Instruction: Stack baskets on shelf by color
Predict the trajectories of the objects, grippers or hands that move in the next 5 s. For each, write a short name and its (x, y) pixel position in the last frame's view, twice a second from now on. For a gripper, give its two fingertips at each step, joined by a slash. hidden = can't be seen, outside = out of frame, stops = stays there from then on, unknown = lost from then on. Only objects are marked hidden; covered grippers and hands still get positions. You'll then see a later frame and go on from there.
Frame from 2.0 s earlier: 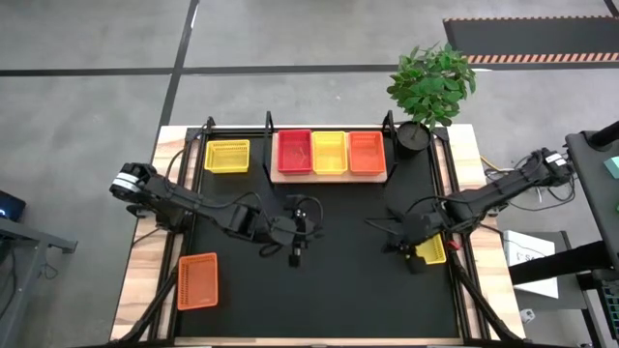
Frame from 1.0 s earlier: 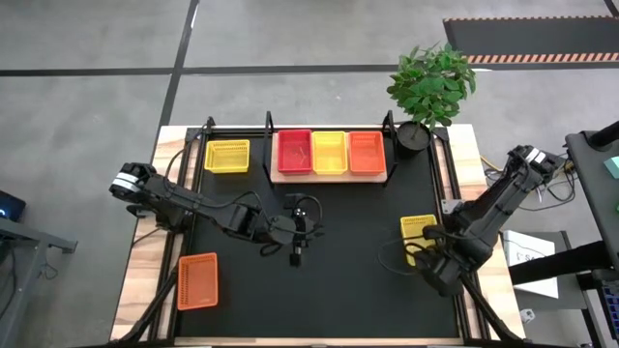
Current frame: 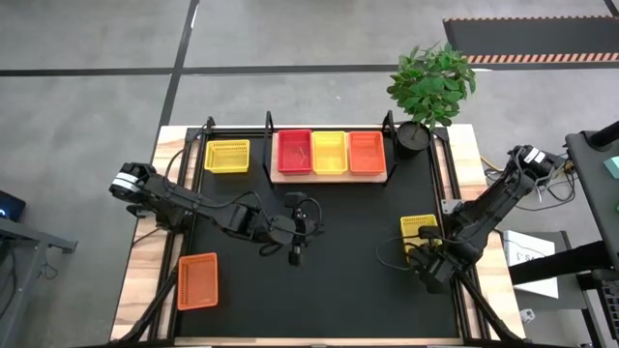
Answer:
yellow basket: (423, 240) (401, 232) (380, 225) (361, 209) (347, 182) (333, 154) stops
left gripper: (324, 232)/(324, 223) (313, 226)/(313, 217) (302, 220)/(302, 210) (293, 216)/(292, 205) (287, 214)/(286, 204) (281, 212)/(279, 203) (280, 211)/(278, 202) stops
right gripper: (428, 250)/(425, 246) (409, 244)/(406, 241) (390, 238)/(388, 235) (371, 222)/(371, 218) (355, 191)/(354, 187) (338, 159)/(338, 155) (336, 154)/(336, 150) (338, 155)/(338, 151) (339, 156)/(339, 152) (339, 159)/(336, 150) (328, 172)/(327, 160)

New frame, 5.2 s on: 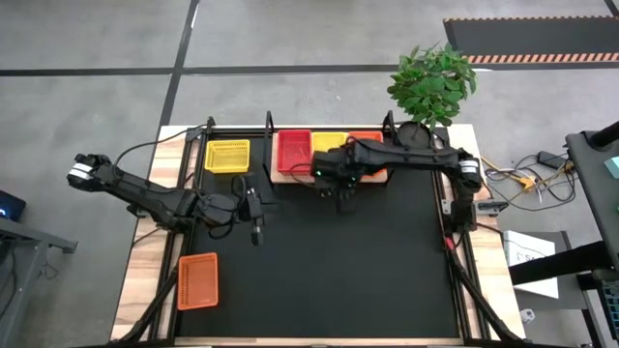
orange basket: (198, 281) (198, 281) (198, 281) (198, 281) (198, 281) (198, 281) (198, 281) (199, 281) (213, 275) (270, 265) (297, 261)
left gripper: (280, 205)/(280, 201) (292, 205)/(291, 202) (279, 247)/(281, 239) (261, 284)/(268, 270) (224, 295)/(236, 282) (213, 294)/(228, 284) (211, 291)/(224, 285) (214, 287)/(219, 286) (225, 284)/(229, 282) (270, 278)/(271, 274) (293, 272)/(294, 268)
right gripper: (323, 179)/(323, 165) (330, 212)/(328, 196) (343, 215)/(342, 201) (354, 219)/(353, 204) (355, 220)/(354, 205) (355, 220)/(354, 205) (355, 220)/(354, 205) (355, 220)/(354, 205) (355, 223)/(354, 208) (357, 236)/(354, 224) (350, 248)/(343, 232)

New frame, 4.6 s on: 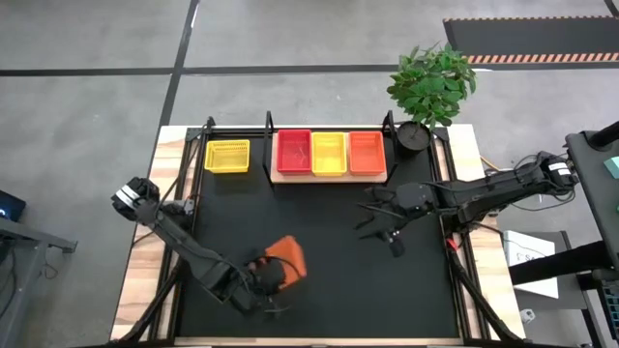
orange basket: (281, 263) (301, 261) (320, 259) (323, 260) (315, 250) (316, 234) (327, 202) (340, 175) (355, 158) (366, 147) (369, 146)
left gripper: (279, 276)/(280, 273) (296, 271)/(297, 267) (314, 266)/(315, 262) (316, 266)/(317, 262) (312, 268)/(319, 253) (309, 259)/(316, 238) (302, 247)/(304, 227) (296, 239)/(295, 221) stops
right gripper: (358, 239)/(354, 227) (349, 251)/(340, 233) (339, 262)/(326, 239) (335, 269)/(319, 241) (329, 255)/(323, 246) (329, 240)/(326, 236) (339, 208)/(337, 204) (352, 180)/(351, 176) (367, 164)/(367, 160) (377, 153)/(377, 149) (380, 152)/(380, 148)

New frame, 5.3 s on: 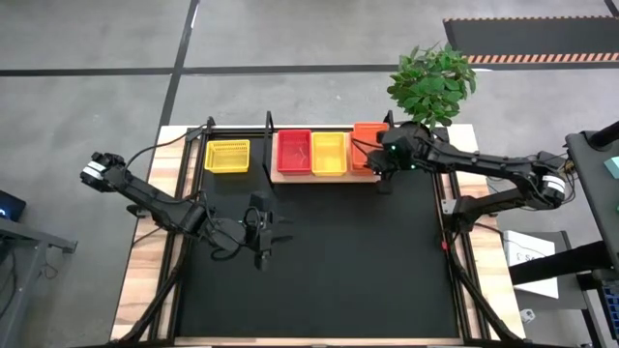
yellow basket: (227, 156) (227, 156) (227, 156) (227, 156) hidden hidden (227, 156) (227, 157) (229, 168) (248, 196) (280, 229)
left gripper: (294, 238)/(293, 221) (294, 238)/(293, 221) (294, 237)/(293, 221) (290, 219)/(287, 203) (266, 178)/(262, 163) (245, 159)/(242, 144) (236, 153)/(234, 140) (232, 148)/(230, 140) (234, 158)/(233, 154) (252, 187)/(251, 183) (280, 225)/(280, 221)
right gripper: (382, 152)/(382, 148) (381, 154)/(381, 149) (376, 160)/(376, 149) (370, 173)/(369, 157) (363, 200)/(362, 183) (360, 218)/(358, 201) (365, 224)/(361, 206) (367, 227)/(362, 209) (364, 228)/(359, 209) (351, 231)/(346, 214) (331, 236)/(326, 223)

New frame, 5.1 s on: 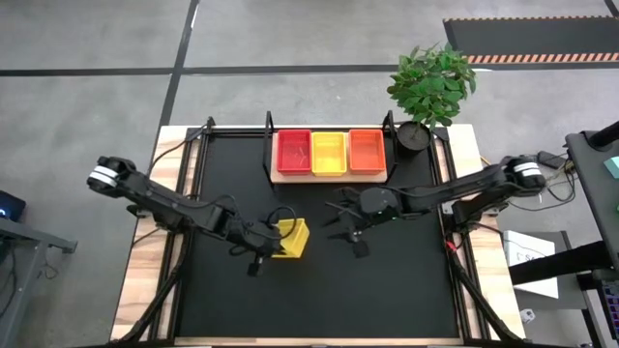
yellow basket: (288, 238) (294, 242) (294, 242) (295, 241) (301, 231) (314, 186) (326, 152) stops
left gripper: (287, 235)/(288, 231) (291, 239)/(292, 235) (291, 241)/(293, 234) (290, 243)/(294, 231) (288, 240)/(292, 221) (281, 224)/(278, 205) (277, 216)/(272, 197) (276, 215)/(271, 195) (276, 215)/(271, 195) (274, 217)/(271, 199) (266, 227)/(266, 214)
right gripper: (326, 238)/(321, 225) (310, 251)/(299, 230) (306, 250)/(298, 236) (304, 247)/(300, 240) (309, 237)/(305, 233) (321, 195)/(320, 191) (333, 161)/(333, 157) (338, 155)/(338, 151) (338, 158)/(338, 153) (333, 168)/(332, 157) (324, 194)/(322, 179)

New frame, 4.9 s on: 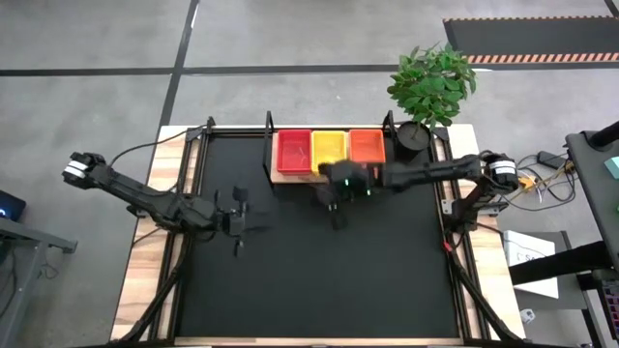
left gripper: (270, 228)/(270, 213) (251, 223)/(251, 217) (245, 215)/(245, 212) (242, 208)/(242, 205) (243, 208)/(243, 205) (245, 209)/(245, 206) (246, 210)/(246, 207) (247, 211)/(247, 209) stops
right gripper: (318, 192)/(316, 177) (345, 199)/(343, 189) (363, 190)/(363, 187) (377, 188)/(377, 185) (386, 191)/(386, 188) (388, 192)/(388, 189) stops

